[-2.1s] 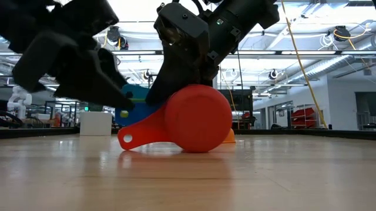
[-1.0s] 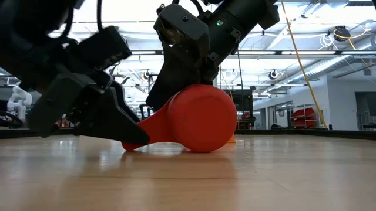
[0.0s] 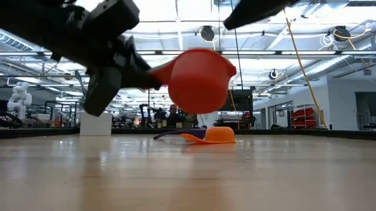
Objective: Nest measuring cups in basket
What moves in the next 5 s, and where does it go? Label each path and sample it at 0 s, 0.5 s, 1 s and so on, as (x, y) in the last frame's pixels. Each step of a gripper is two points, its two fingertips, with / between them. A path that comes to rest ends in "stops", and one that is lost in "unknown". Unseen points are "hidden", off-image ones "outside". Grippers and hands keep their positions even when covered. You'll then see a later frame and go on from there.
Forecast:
red measuring cup: (195, 80) (198, 105) (198, 117) (196, 124) (194, 127) (192, 127) (191, 127) (192, 127) (193, 127) (205, 127) (234, 128)
blue measuring cup: hidden (198, 110) (198, 111) (195, 117) (193, 120) (192, 121) (191, 121) (192, 121) (193, 121) (205, 121) (234, 120)
yellow measuring cup: hidden (197, 106) (196, 107) (194, 112) (193, 115) (192, 116) (191, 117) (192, 117) (193, 117) (205, 116) (234, 114)
lime green measuring cup: hidden (196, 103) (196, 104) (194, 109) (192, 111) (192, 112) (191, 113) (192, 113) (193, 113) (205, 112) (234, 110)
teal measuring cup: hidden (196, 100) (195, 100) (193, 105) (192, 107) (192, 108) (191, 108) (192, 108) (193, 108) (205, 107) (234, 105)
robot's left gripper: (161, 79)/(161, 83) (163, 89)/(163, 94) (163, 100)/(162, 111) (160, 94)/(157, 123) (149, 103)/(147, 122) (180, 111)/(185, 120) (187, 99)/(190, 109) (166, 65)/(168, 71) (162, 112)/(160, 119) (203, 108)/(200, 112) (214, 87)/(211, 91)
robot's right gripper: (226, 34)/(228, 35) (241, 42)/(242, 42) (240, 41)/(242, 42) (240, 42)/(242, 42) (235, 51)/(237, 51) (213, 62)/(215, 62) (212, 83)/(213, 83) (205, 84)/(206, 86) (217, 87)/(214, 88) (237, 92)/(231, 90) (244, 87)/(239, 86)

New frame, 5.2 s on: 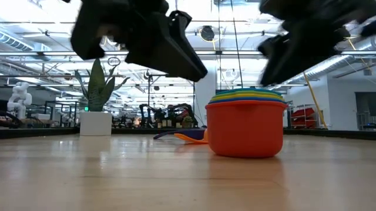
red measuring cup: (246, 128) (246, 128) (227, 127) (200, 126) stops
blue measuring cup: (246, 120) (246, 120) (228, 119) (202, 118) stops
yellow measuring cup: (246, 114) (246, 114) (229, 113) (203, 113) stops
lime green measuring cup: (246, 109) (246, 109) (229, 109) (204, 108) stops
teal measuring cup: (246, 104) (246, 104) (230, 104) (206, 104) stops
orange measuring cup: (212, 136) (212, 136) (212, 136) (212, 136) (212, 136) (212, 136) (213, 136) (213, 133) (205, 109) (208, 23) hidden
robot's left gripper: (206, 78)/(201, 82) (201, 85)/(197, 88) (172, 105)/(171, 110) (153, 115)/(151, 120) (172, 117)/(164, 127) (182, 124)/(172, 135) (192, 131)/(181, 145) (187, 142)/(181, 148) (188, 115)/(188, 115) (186, 6)/(187, 7) outside
robot's right gripper: (273, 90)/(263, 92) (308, 105)/(296, 107) (283, 132)/(270, 135) (259, 106)/(246, 117) (280, 37)/(268, 48) (291, 43)/(277, 52) (293, 45)/(278, 54) (295, 48)/(280, 56) (280, 46)/(269, 53) (233, 4)/(232, 15) outside

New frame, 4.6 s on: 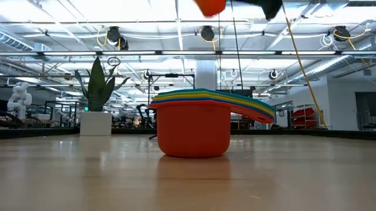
orange measuring cup: (210, 2) hidden hidden hidden hidden hidden hidden hidden (219, 4) (224, 4) (229, 8)
robot's right gripper: outside/(225, 3) outside outside outside outside outside outside (212, 24)/(212, 24) (211, 6)/(211, 6) (220, 12)/(220, 12) (230, 16)/(230, 16)

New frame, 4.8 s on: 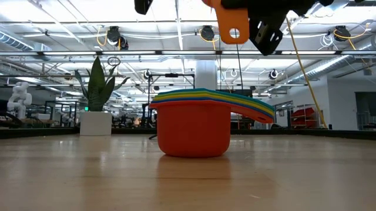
orange measuring cup: (227, 7) (231, 10) (235, 12) (221, 17) (209, 24) (203, 32) (204, 34) (195, 39) (160, 12) (152, 10) (171, 6)
robot's left gripper: outside outside outside outside (199, 10)/outside (202, 12)/outside (201, 7)/(203, 1) (196, 6)/(196, 6) outside outside outside
robot's right gripper: (224, 18)/(224, 18) (234, 14)/(234, 14) (233, 26)/(233, 26) (220, 38)/(220, 38) (208, 53)/(208, 53) (204, 57)/(204, 57) (204, 58)/(204, 58) (203, 49)/(203, 54) (224, 30)/(222, 39) outside outside

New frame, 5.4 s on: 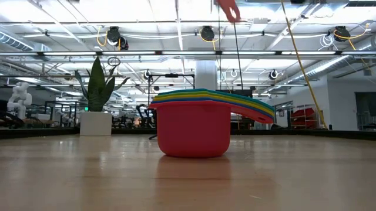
orange measuring cup: (219, 0) (267, 0) hidden hidden hidden hidden hidden hidden hidden (219, 11) (207, 33)
robot's right gripper: outside outside outside outside outside outside outside outside outside (295, 11)/(295, 11) (279, 20)/(279, 20)

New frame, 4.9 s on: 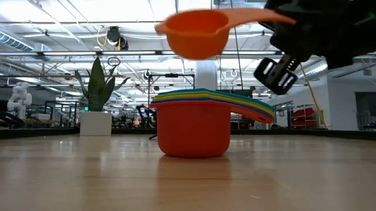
orange measuring cup: (209, 30) (198, 44) (196, 56) (196, 66) (196, 71) (196, 80) (203, 95) (205, 100) stops
robot's right gripper: (277, 29)/(277, 29) (260, 27)/(260, 27) (252, 57)/(251, 57) (248, 59)/(247, 61) (244, 61)/(244, 63) (245, 73)/(244, 78) (260, 93)/(255, 110) (261, 89)/(253, 110) (253, 66)/(244, 85) (316, 53)/(299, 72) (349, 40)/(323, 63)

